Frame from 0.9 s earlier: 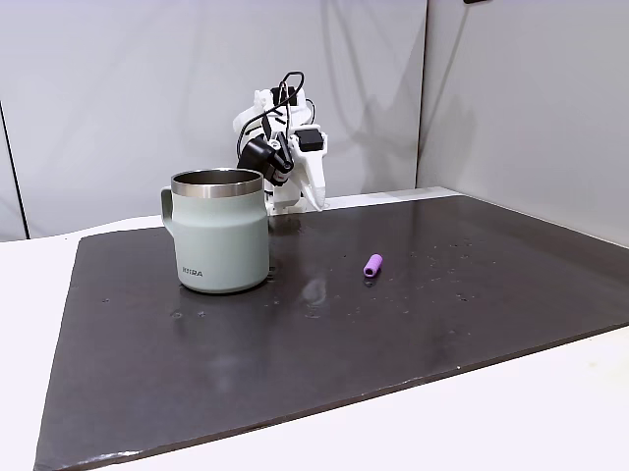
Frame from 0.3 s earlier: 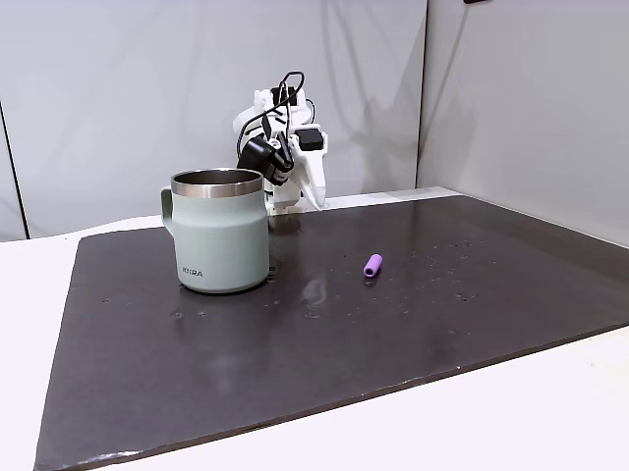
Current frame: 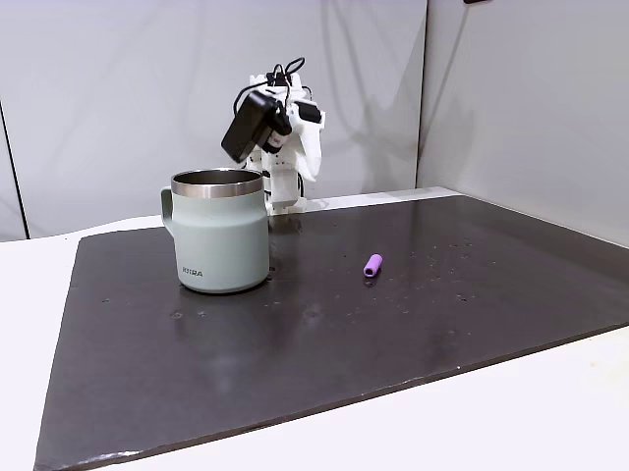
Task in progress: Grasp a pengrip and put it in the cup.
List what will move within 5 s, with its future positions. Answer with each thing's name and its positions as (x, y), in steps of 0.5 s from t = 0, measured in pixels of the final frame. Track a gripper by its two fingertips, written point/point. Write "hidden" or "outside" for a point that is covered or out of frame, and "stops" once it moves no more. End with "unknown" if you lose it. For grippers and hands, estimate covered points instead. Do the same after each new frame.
purple pen grip: (374, 265) (374, 265) (374, 265) (374, 265) (374, 265) (374, 265) (370, 265) (363, 253) (331, 189) (261, 119) hidden
white robot gripper: (312, 181)/(316, 177) (301, 126)/(309, 123) (320, 144)/(344, 137) (334, 188)/(371, 182) (340, 237)/(384, 234) (349, 267)/(391, 266) (360, 269)/(388, 266) (357, 257)/(370, 253) (326, 191)/(338, 188) (252, 122)/(267, 117) (227, 112)/(258, 103)

